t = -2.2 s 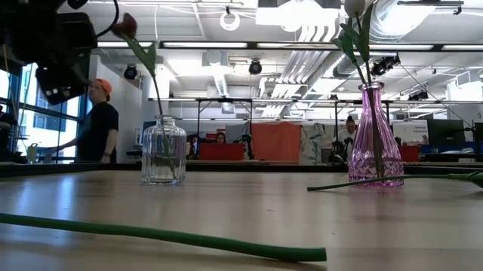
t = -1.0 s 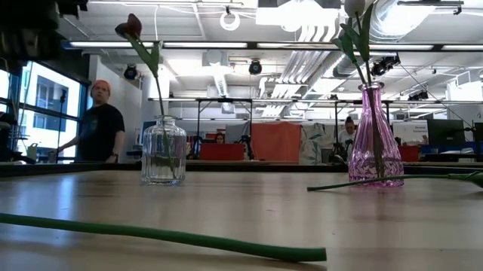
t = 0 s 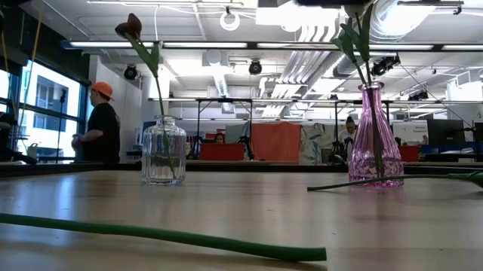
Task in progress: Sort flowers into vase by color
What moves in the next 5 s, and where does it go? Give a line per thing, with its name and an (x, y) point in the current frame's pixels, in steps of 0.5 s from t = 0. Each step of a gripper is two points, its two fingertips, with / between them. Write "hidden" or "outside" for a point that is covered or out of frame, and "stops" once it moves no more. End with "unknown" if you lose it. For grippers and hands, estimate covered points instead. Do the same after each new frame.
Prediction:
red tulip with long leaves: (155, 235) (155, 235) (155, 235) (147, 219) (177, 172) (185, 160) (170, 5) hidden hidden hidden hidden
robot's right gripper: outside outside/(75, 149) outside/(77, 221) (59, 252)/(65, 250) (289, 160)/(289, 160) (425, 90)/(425, 90) outside outside outside outside outside

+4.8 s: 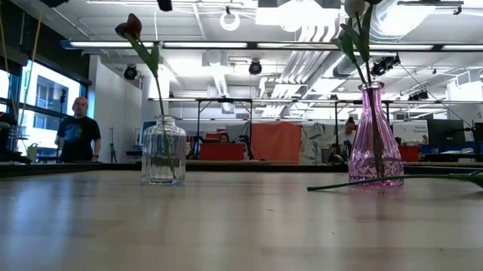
red tulip with long leaves: hidden hidden hidden hidden hidden hidden (152, 24) (171, 39) (158, 57) (158, 63) (154, 65)
robot's left gripper: outside outside outside outside outside outside outside outside (150, 10)/(150, 10) (158, 22)/(158, 20) (148, 36)/(145, 18)

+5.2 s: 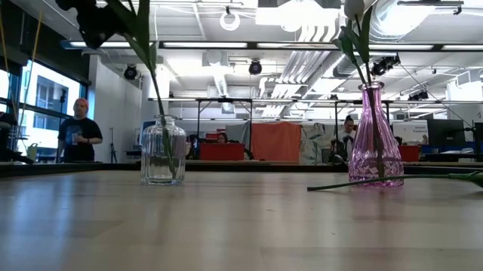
red tulip with short leaves: (419, 178) (419, 178) (419, 178) (419, 178) (419, 178) (419, 178) (420, 181) (422, 187) (424, 193) stops
robot's left gripper: (138, 28)/(131, 1) (73, 3)/outside outside (9, 33)/outside (56, 48)/(44, 1) (58, 47)/(47, 1) (61, 50)/(50, 5) (65, 51)/(55, 7) (65, 51)/(55, 7) (71, 53)/(61, 11) (69, 52)/(58, 10)
robot's right gripper: outside outside outside outside outside (455, 165)/(456, 165) (431, 165)/(432, 166) (431, 183)/(432, 183) outside outside outside

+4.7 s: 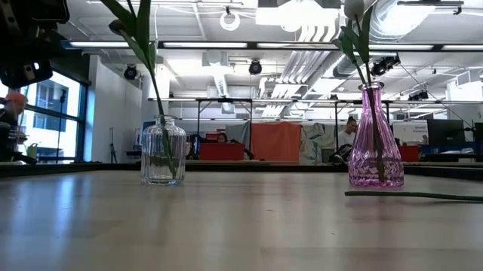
robot's left gripper: (70, 52)/(59, 10) (69, 52)/(58, 10) (25, 65)/(11, 15) outside outside outside outside outside outside outside outside

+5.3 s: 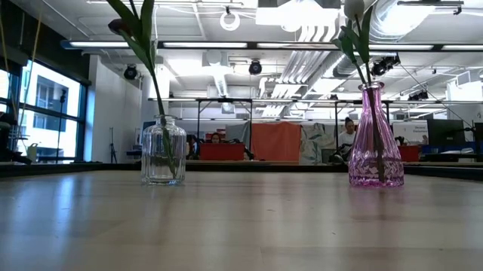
red tulip with long leaves: (152, 66) (152, 66) (152, 66) (152, 66) (155, 67) (157, 67) (166, 66) stops
red tulip with short leaves: hidden hidden hidden hidden hidden (145, 38) (138, 24) (126, 35) (129, 47) (150, 51) (171, 54)
dark red tulip with open petal: (153, 80) (153, 80) (153, 80) (154, 80) (157, 84) (160, 87) (166, 78) stops
clear glass vase: (164, 152) (164, 152) (164, 152) (165, 152) (170, 152) (175, 151) stops
robot's left gripper: outside outside outside outside outside outside outside outside (139, 13)/(139, 13) (167, 14)/(167, 14) (178, 24)/(178, 24)

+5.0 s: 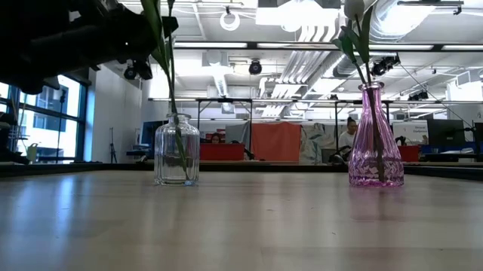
red tulip with short leaves: (171, 54) (179, 61) (173, 73) (168, 80) stops
robot's left gripper: (178, 24)/(178, 24) (193, 38)/(193, 38) (184, 59)/(183, 55) (157, 77)/(144, 53) (134, 8)/outside outside (128, 22)/(128, 22) (113, 46)/(113, 46) (110, 57)/(110, 57) stops

